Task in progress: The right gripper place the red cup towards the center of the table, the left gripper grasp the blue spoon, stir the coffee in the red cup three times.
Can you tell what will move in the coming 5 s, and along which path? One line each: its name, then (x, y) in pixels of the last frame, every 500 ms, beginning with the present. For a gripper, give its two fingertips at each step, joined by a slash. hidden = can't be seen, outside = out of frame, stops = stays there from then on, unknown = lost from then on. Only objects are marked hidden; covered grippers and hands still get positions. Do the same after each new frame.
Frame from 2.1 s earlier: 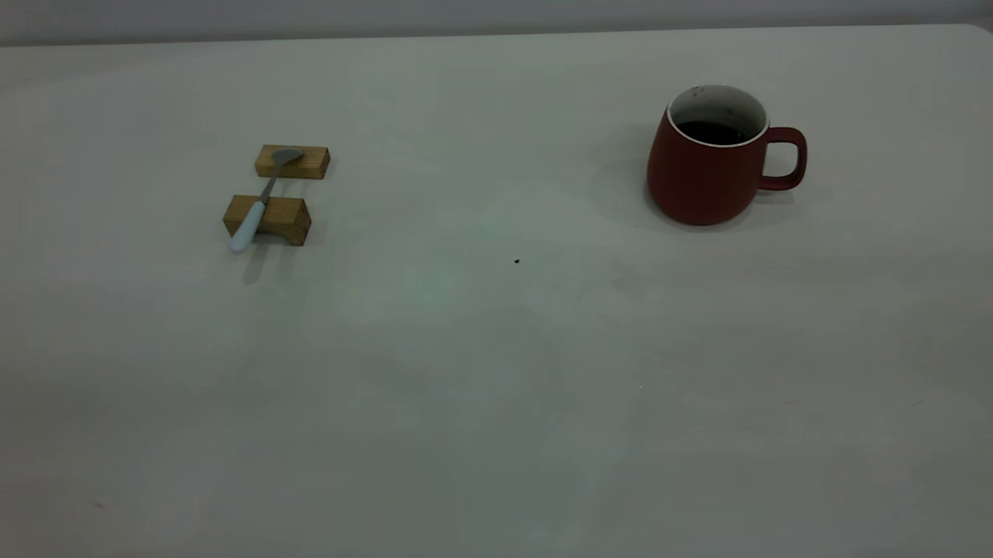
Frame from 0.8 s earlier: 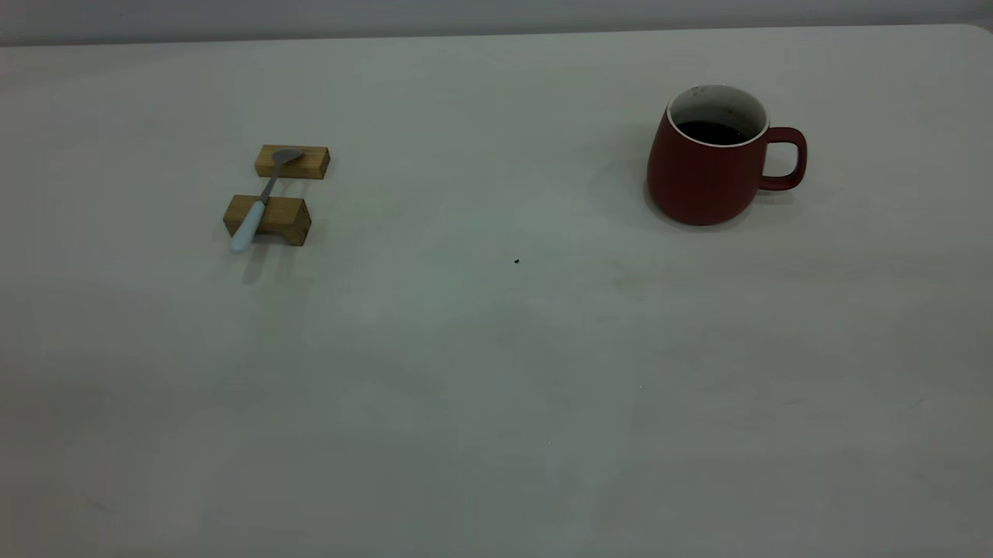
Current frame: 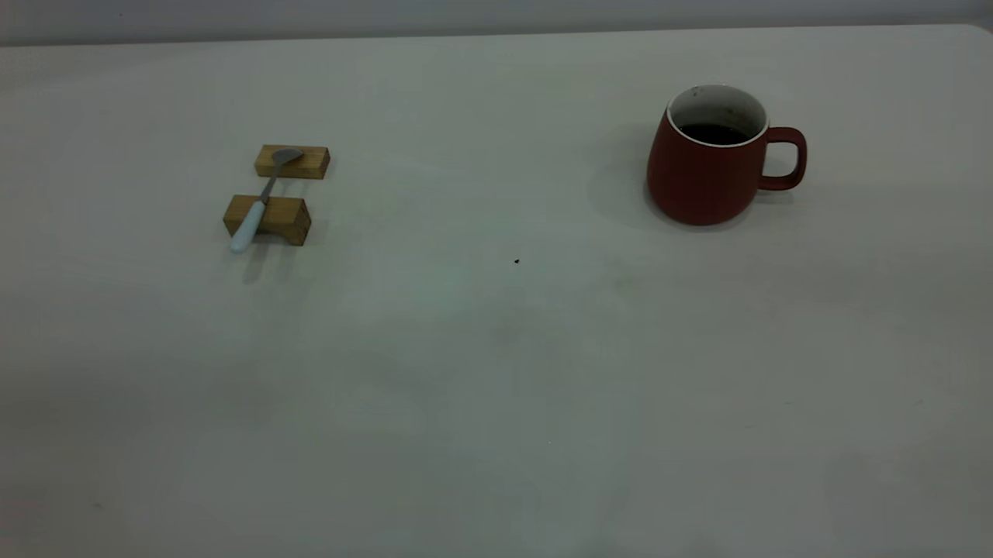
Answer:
red cup with coffee: (718, 157) (718, 157) (718, 157) (718, 157) (700, 157) (668, 158) (592, 167) (514, 176) stops
robot's right gripper: outside outside (876, 123)/(911, 79) (836, 144)/(835, 93) (784, 163)/(785, 115) (723, 192)/(721, 144) (613, 209)/(611, 164) (561, 183)/(565, 138) (538, 48)/(563, 30) (903, 17)/(969, 13) outside

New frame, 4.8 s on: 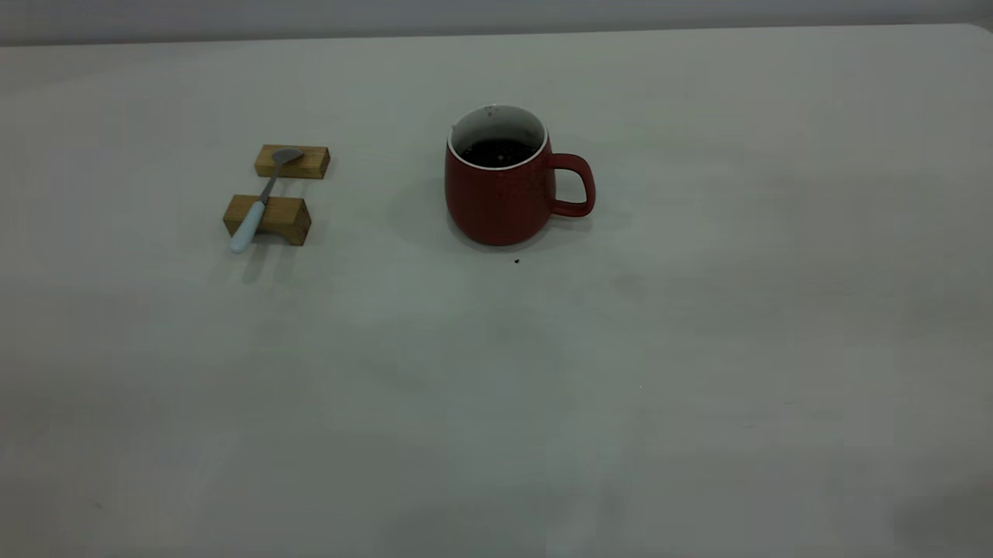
blue-handled spoon: (264, 201) (264, 201) (264, 201) (264, 201) (264, 201) (264, 201) (264, 201) (264, 201) (264, 201) (264, 201) (297, 161)
robot's left gripper: outside outside outside outside outside outside (40, 162)/(114, 158) (181, 194)/(241, 192) (207, 223)/(264, 222) (217, 255)/(273, 253) (235, 258)/(269, 257)

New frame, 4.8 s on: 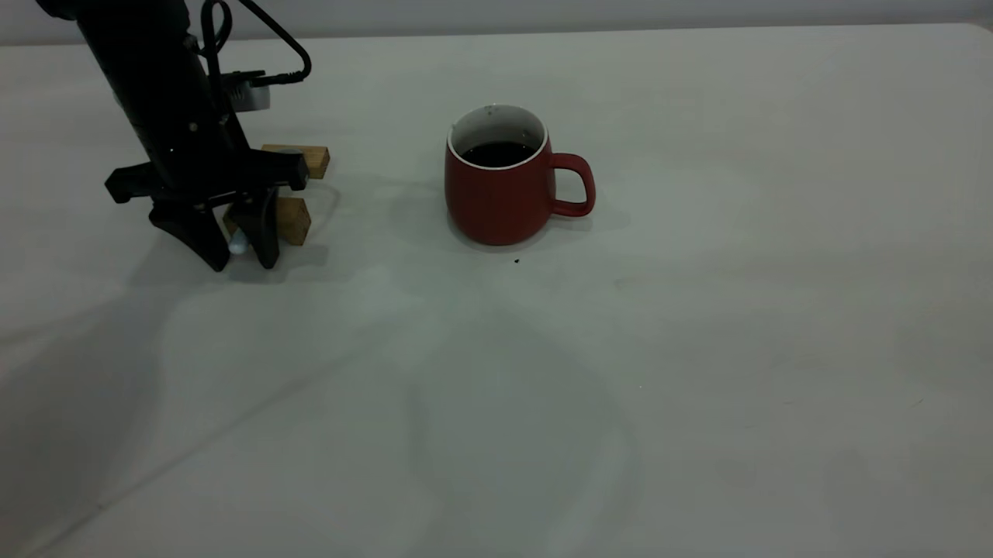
blue-handled spoon: (264, 201) (332, 118) (401, 34) hidden hidden (536, 14) (541, 67) (516, 119) (512, 113) (512, 121) (517, 121)
robot's left gripper: (222, 262)/(274, 260) (252, 254)/(266, 253) (380, 97)/(393, 85) outside outside outside (606, 12)/(602, 5) (570, 83)/(565, 77) (558, 65)/(553, 59) (567, 102)/(564, 95) (564, 78)/(559, 72)

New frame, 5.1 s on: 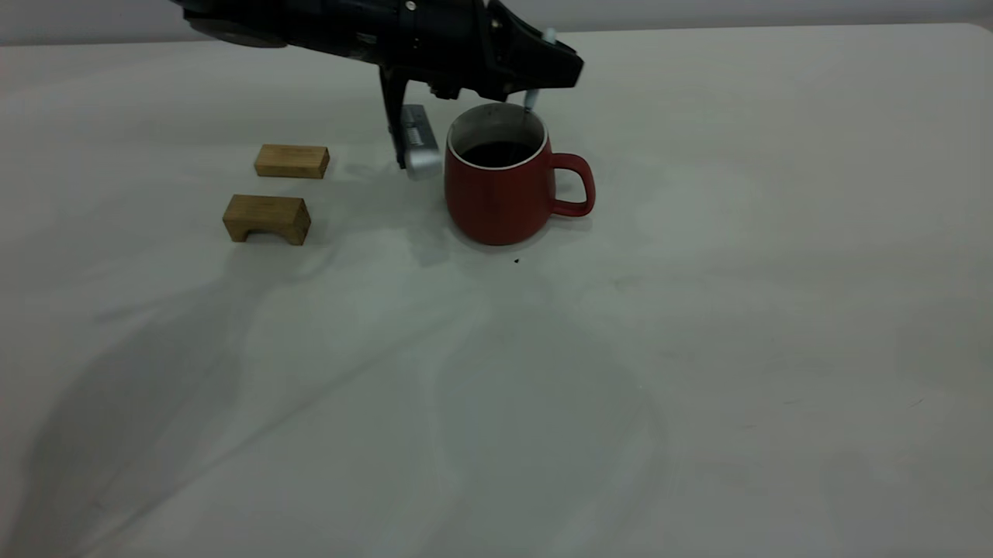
blue-handled spoon: (526, 119) (498, 124) (509, 110) (499, 131) (509, 135) (526, 136) stops
robot's left gripper: (578, 82)/(573, 76) (550, 94)/(547, 87) (562, 72)/(557, 66) (560, 109)/(558, 102) (544, 107)/(543, 100) (531, 139)/(535, 107) (469, 73)/(510, 10) outside outside outside outside

